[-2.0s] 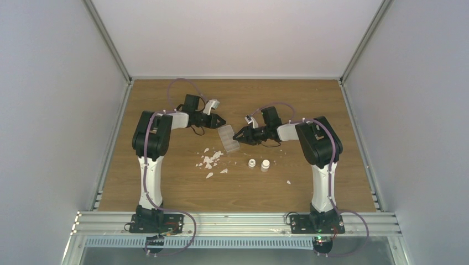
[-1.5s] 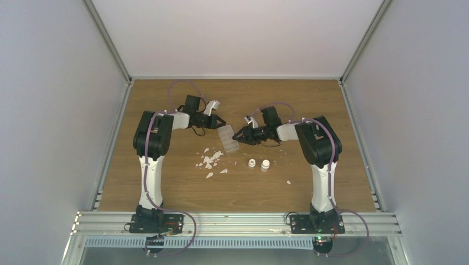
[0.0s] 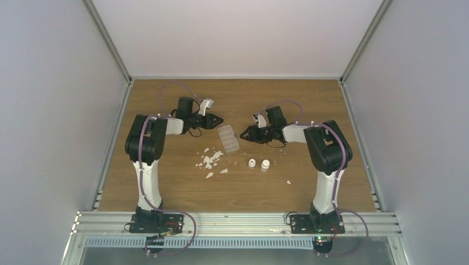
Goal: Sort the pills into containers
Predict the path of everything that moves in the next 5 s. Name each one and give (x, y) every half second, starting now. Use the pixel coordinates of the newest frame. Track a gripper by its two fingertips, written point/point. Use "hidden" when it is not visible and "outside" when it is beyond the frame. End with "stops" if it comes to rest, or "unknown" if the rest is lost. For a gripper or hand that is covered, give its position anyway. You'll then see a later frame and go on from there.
right gripper: (240, 135)/(240, 138) (240, 135)/(240, 138) (240, 135)/(240, 138) (240, 135)/(240, 138) (239, 135)/(240, 137) (238, 134)/(238, 137) (237, 134)/(237, 137) (234, 134)/(235, 137) (232, 133)/(233, 136) (228, 131)/(229, 133) (224, 127)/(225, 129)

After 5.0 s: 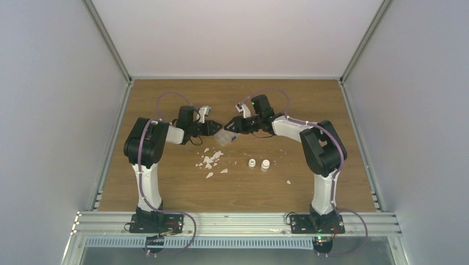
clear plastic pill organizer: (229, 133) (231, 135) (231, 130) (231, 127) (240, 127) (249, 128) (249, 128) (244, 125) (243, 120) (245, 122) (247, 124)
left gripper: (222, 125)/(222, 127) (226, 128)/(225, 130) (226, 124)/(225, 127) (228, 122)/(227, 126) (232, 124)/(232, 127) (235, 126)/(234, 129) (234, 127)/(233, 130) (237, 124)/(236, 127) (237, 122)/(236, 126) (235, 126)/(234, 129) (235, 130)/(235, 133)
right gripper: (224, 127)/(225, 129) (234, 141)/(234, 143) (233, 135)/(234, 137) (229, 123)/(230, 125) (227, 118)/(228, 120) (237, 122)/(237, 124) (251, 127)/(251, 130) (245, 124)/(246, 126) (240, 116)/(241, 118) (247, 119)/(248, 121) (250, 123)/(251, 125)

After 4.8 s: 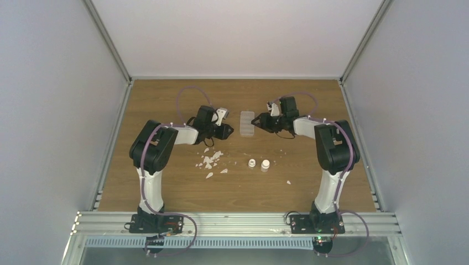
clear plastic pill organizer: (247, 124) (247, 124) (246, 123) (246, 122) (246, 123) (245, 123) (243, 122) (241, 120) (242, 119) (245, 118) (241, 112)
left gripper: (234, 129)/(233, 131) (239, 128)/(238, 131) (242, 124)/(242, 127) (242, 123)/(241, 126) (241, 126)/(240, 129) (240, 126)/(239, 129) (239, 122)/(238, 125) (237, 118)/(236, 121) (232, 117)/(232, 120) (224, 118)/(225, 120) (228, 120)/(229, 124)
right gripper: (251, 121)/(251, 123) (250, 124)/(250, 126) (249, 123)/(250, 125) (249, 122)/(250, 124) (250, 120)/(251, 122) (250, 119)/(251, 122) (248, 119)/(249, 122) (246, 119)/(247, 122) (247, 118)/(248, 121) (251, 116)/(251, 119) (248, 111)/(248, 114)

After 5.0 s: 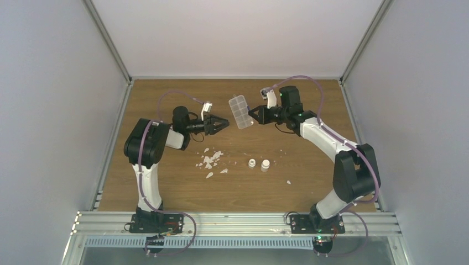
left gripper: (228, 120)/(229, 124) (232, 116)/(234, 121) (234, 115)/(235, 119) (236, 115)/(237, 119) (236, 112)/(237, 116) (230, 120)/(230, 123) stops
right gripper: (248, 111)/(248, 114) (246, 112)/(247, 115) (247, 116)/(248, 119) (248, 120)/(248, 123) (256, 120)/(254, 125) (254, 116)/(251, 121) (248, 117)/(246, 121) (246, 116)/(245, 121) (246, 116)/(246, 119) (245, 117)/(245, 120) (242, 117)/(242, 121)

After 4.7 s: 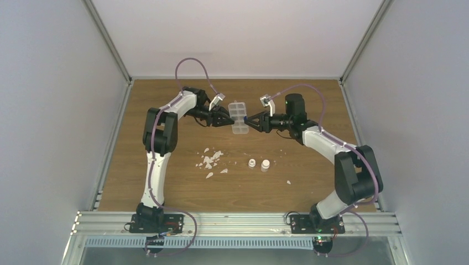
clear plastic pill organizer: (239, 118) (236, 116) (234, 117) (236, 116) (247, 116) (264, 116) (262, 116) (261, 118) (257, 122) (250, 124) (249, 123)
left gripper: (234, 120)/(234, 123) (231, 118)/(231, 121) (230, 119)/(230, 122) (231, 118)/(232, 121) (241, 106)/(242, 109) (254, 87)/(256, 91) (246, 87)/(249, 91) (234, 86)/(238, 89) (217, 96)/(222, 97) (227, 119)/(233, 125) (238, 120)/(244, 127)
right gripper: (245, 118)/(245, 122) (240, 117)/(240, 120) (238, 117)/(238, 121) (242, 116)/(243, 120) (253, 116)/(254, 120) (267, 119)/(267, 122) (265, 119)/(265, 122) (261, 119)/(261, 123) (253, 118)/(253, 121) (246, 118)/(247, 121) (244, 116)/(244, 118)

